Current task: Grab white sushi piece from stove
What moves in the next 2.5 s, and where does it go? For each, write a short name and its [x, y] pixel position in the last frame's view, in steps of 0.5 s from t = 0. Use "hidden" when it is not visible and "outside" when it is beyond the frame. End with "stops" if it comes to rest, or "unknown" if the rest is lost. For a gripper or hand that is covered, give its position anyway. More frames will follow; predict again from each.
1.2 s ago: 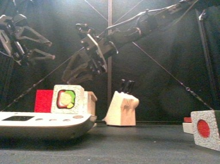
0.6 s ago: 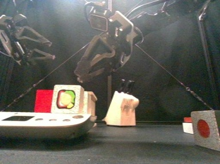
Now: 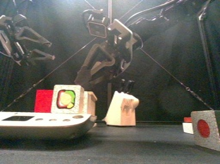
robot's right gripper: [87, 75] [88, 82] [87, 86] [87, 87] [87, 89] [87, 85]

